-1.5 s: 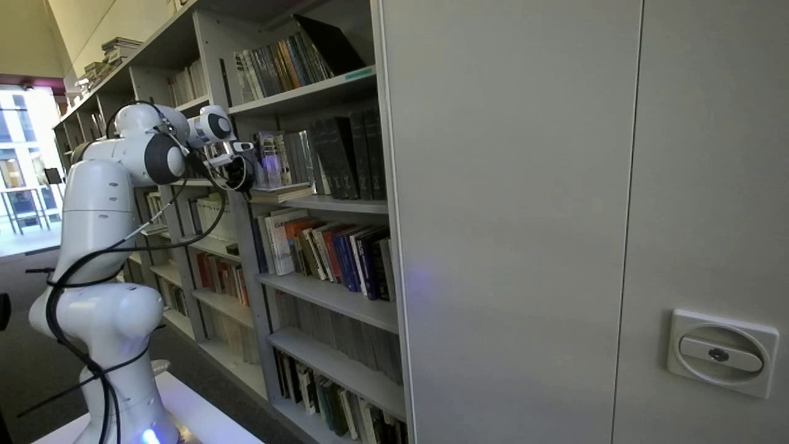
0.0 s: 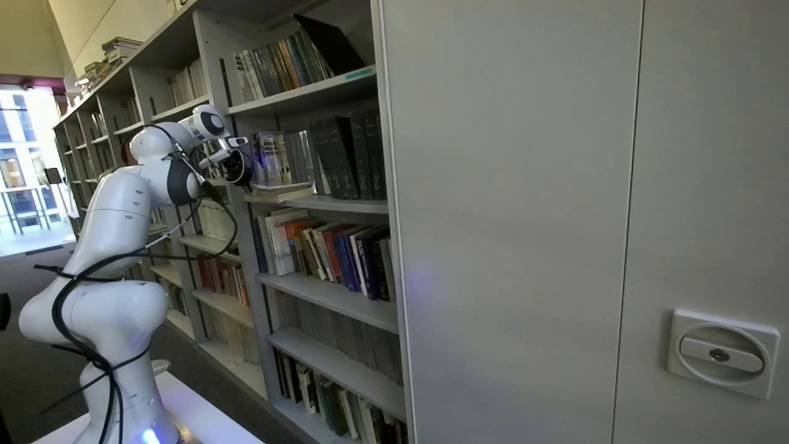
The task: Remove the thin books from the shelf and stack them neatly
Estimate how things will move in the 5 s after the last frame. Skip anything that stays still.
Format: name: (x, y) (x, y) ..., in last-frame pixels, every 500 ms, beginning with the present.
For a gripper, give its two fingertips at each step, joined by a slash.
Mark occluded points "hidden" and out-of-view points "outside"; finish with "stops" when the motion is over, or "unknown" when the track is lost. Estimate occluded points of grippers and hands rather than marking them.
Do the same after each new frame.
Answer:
gripper: (252, 193)/(252, 193) (253, 195)/(252, 195) (254, 198)/(252, 198) (253, 190)/(241, 196) (251, 171)/(233, 180) (261, 170)/(245, 180) (281, 180)/(268, 189) (266, 179)/(261, 181) (269, 179)/(268, 179) (279, 180)/(277, 181) (280, 180)/(275, 182)

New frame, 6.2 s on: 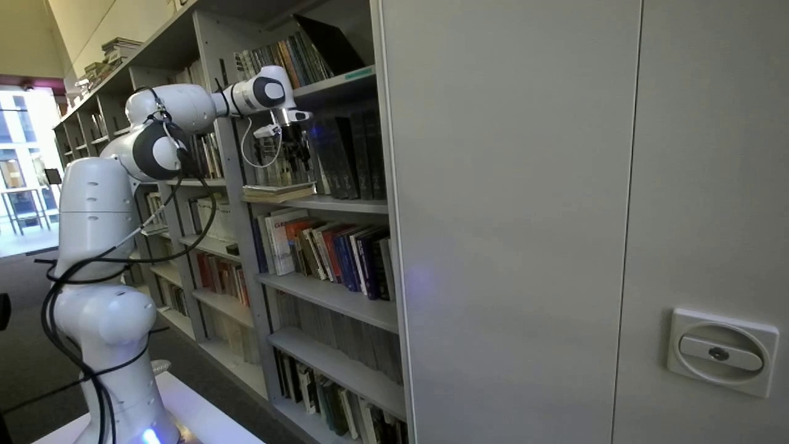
gripper: (308, 172)/(297, 172) (314, 177)/(300, 177) (311, 181)/(297, 180) (311, 177)/(295, 176) (309, 176)/(291, 175) (311, 197)/(296, 195) (305, 197)/(300, 196) (297, 192)/(297, 192) (291, 192)/(291, 192) (283, 192)/(282, 192) (276, 192)/(275, 192)

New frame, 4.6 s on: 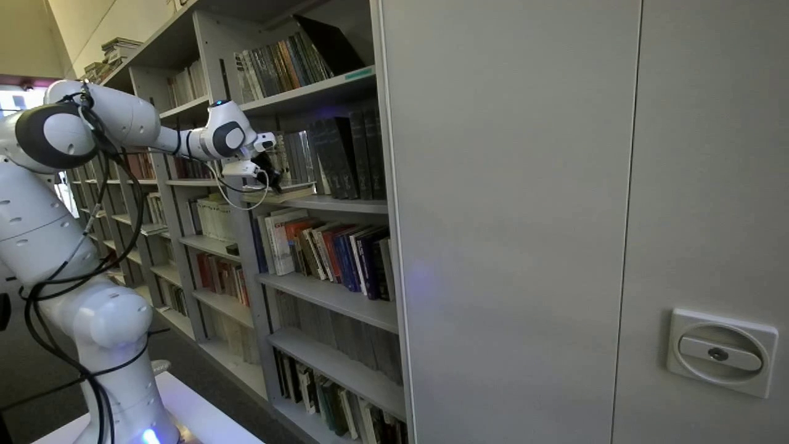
gripper: (281, 192)/(281, 192) (275, 192)/(275, 192) (287, 188)/(287, 188) (293, 185)/(293, 185) (291, 186)/(291, 186) (286, 186)/(285, 186) (279, 186)/(279, 186) (276, 186)/(276, 186) (280, 186)/(280, 186) (285, 195)/(285, 195) (263, 208)/(263, 208)

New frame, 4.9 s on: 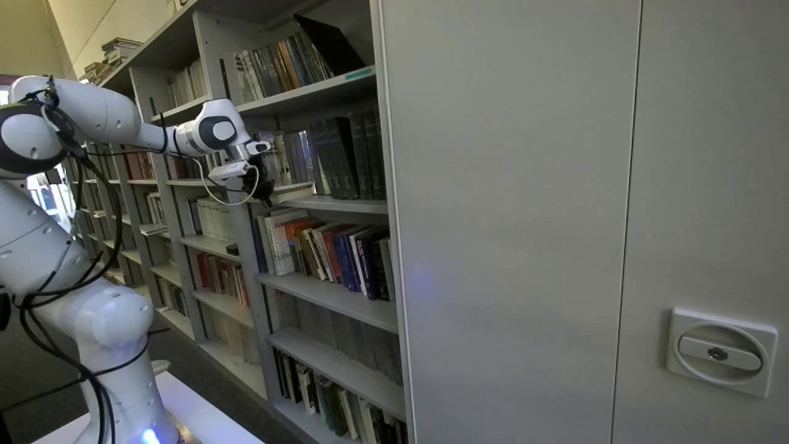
gripper: (270, 208)/(270, 208) (247, 207)/(247, 207) (242, 212)/(242, 212) (250, 208)/(244, 210) (255, 204)/(241, 209) (265, 184)/(246, 191) (266, 188)/(245, 192) (262, 183)/(242, 187) (265, 189)/(245, 193) (269, 195)/(250, 198) (270, 194)/(251, 198)

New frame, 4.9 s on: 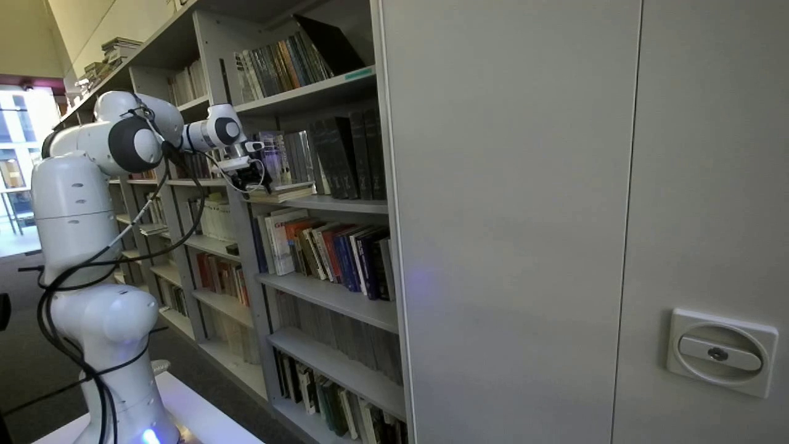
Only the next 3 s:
gripper: (270, 194)/(251, 198) (270, 194)/(251, 199) (264, 189)/(244, 193) (248, 179)/(226, 182) (232, 176)/(210, 179) (224, 189)/(202, 193) (224, 190)/(202, 194)

